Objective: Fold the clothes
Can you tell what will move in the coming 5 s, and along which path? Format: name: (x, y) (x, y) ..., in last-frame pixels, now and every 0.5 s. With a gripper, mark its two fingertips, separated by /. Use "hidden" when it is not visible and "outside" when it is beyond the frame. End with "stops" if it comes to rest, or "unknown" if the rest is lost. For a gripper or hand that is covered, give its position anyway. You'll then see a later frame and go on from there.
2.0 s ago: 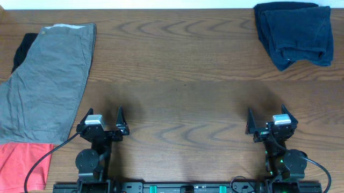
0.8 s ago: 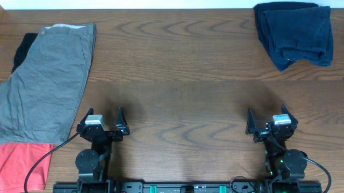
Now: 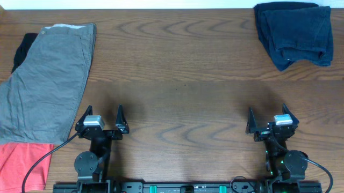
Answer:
robot's left gripper: (92, 105)/(120, 105) (87, 98)/(117, 97) (79, 64)/(112, 65) (87, 38)/(116, 43) (71, 49)/(97, 51) (74, 57)/(93, 60) (82, 63)/(94, 65) (87, 63)/(88, 63) (84, 51)/(84, 51) (115, 45)/(122, 47) (86, 69)/(101, 73)
robot's right gripper: (250, 107)/(281, 104) (252, 104)/(284, 100) (248, 70)/(279, 61) (226, 57)/(248, 49) (226, 60)/(241, 55) (221, 62)/(235, 56) (222, 62)/(236, 57) (222, 61)/(236, 57) (223, 61)/(235, 57) (222, 63)/(235, 59) (221, 64)/(236, 61)

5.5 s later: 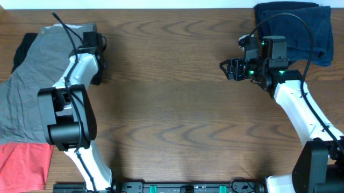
grey shorts: (46, 89) (46, 89) (46, 89) (46, 89) (54, 89) (83, 91) (142, 102) (150, 107) stops
robot's left gripper: (72, 76)/(88, 80) (72, 76)/(87, 80) (78, 79)/(86, 81) (82, 80)/(83, 80) (95, 66)/(95, 67) (150, 62)/(151, 62) (209, 92)/(216, 98) (181, 59)/(204, 71) (113, 39)/(139, 40) (105, 44)/(131, 44) (102, 46)/(128, 47)
robot's right gripper: (221, 65)/(236, 61) (221, 65)/(236, 61) (221, 65)/(237, 62) (222, 65)/(237, 62) (223, 63)/(235, 60) (232, 64)/(245, 62) (260, 66)/(274, 67) (252, 65)/(268, 65) (209, 66)/(226, 62) (202, 73)/(216, 69) (204, 75)/(211, 73)

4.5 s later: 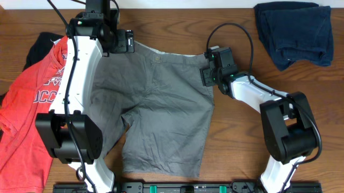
grey shorts: (150, 107) (150, 107) (169, 94) (184, 84) (190, 82) (195, 81) (200, 81) (200, 81) (201, 81) (203, 81) (196, 82)
robot's left gripper: (105, 44)/(131, 44) (102, 46)/(128, 47) (102, 47)/(128, 47) (104, 50)/(130, 51) (122, 78)/(142, 77) (156, 79)/(160, 80) (173, 85)/(176, 85) (130, 87)/(144, 88) (139, 110)/(151, 111) (158, 117)/(171, 119) (166, 120)/(167, 120)
robot's right gripper: (202, 73)/(216, 70) (205, 74)/(210, 73) (219, 54)/(219, 54) (224, 39)/(242, 38) (214, 58)/(234, 56) (213, 61)/(232, 59) stops

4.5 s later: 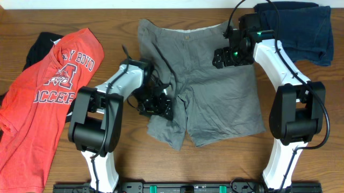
grey shorts: (203, 81) (196, 82) (189, 83) (188, 83) (188, 83) (188, 84) (188, 84) (188, 84) (188, 84) (188, 84) (180, 85)
robot's left gripper: (159, 118)/(173, 120) (164, 121)/(165, 121) (129, 104)/(129, 104) (133, 104)/(152, 109) (142, 98)/(161, 101) (145, 114)/(163, 119) (132, 92)/(155, 96) (122, 104)/(143, 105) (131, 110)/(140, 111) (136, 112)/(136, 112) (99, 93)/(100, 93)

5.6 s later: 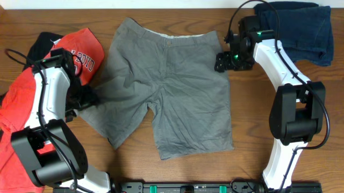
grey shorts: (163, 90) (163, 90) (165, 84) (172, 73) (183, 67) (183, 68) (180, 73) (159, 94) (153, 96) (153, 95) (163, 83)
robot's left gripper: (79, 114)/(98, 107) (87, 103)/(108, 96) (95, 64)/(116, 61) (95, 41)/(118, 39) (106, 53)/(127, 51) (117, 56)/(132, 55) (122, 66)/(122, 66) (84, 93)/(96, 91) (80, 89)/(96, 85) (81, 78)/(106, 71) (84, 73)/(109, 66)
robot's right gripper: (216, 70)/(234, 69) (204, 92)/(221, 90) (209, 87)/(225, 86) (214, 53)/(231, 53) (226, 46)/(249, 45) (214, 43)/(236, 39) (210, 53)/(232, 50) (206, 62)/(229, 61) (195, 92)/(218, 88) (195, 89)/(217, 86) (203, 43)/(223, 43)

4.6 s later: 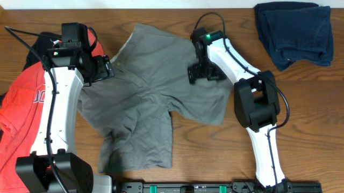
grey shorts: (154, 94) (165, 81) (175, 70) (175, 70) (173, 71) (171, 72) (171, 72) (169, 72) (169, 72) (168, 68) (170, 63)
robot's left gripper: (82, 77)/(107, 70) (84, 73)/(110, 66) (91, 76)/(115, 71) (97, 86)/(117, 82) (107, 82)/(108, 82) (99, 82)/(100, 82) (98, 78)/(99, 78) (95, 78)/(95, 78) (95, 80)/(95, 80) (90, 87)/(91, 86) (103, 93)/(104, 93)
robot's right gripper: (194, 84)/(216, 81) (205, 40)/(226, 41) (216, 43)/(238, 45) (203, 47)/(225, 45) (183, 66)/(206, 58) (154, 120)/(177, 106) (146, 144)/(165, 129) (151, 140)/(160, 132) (159, 139)/(159, 139) (203, 109)/(203, 109) (224, 89)/(224, 89)

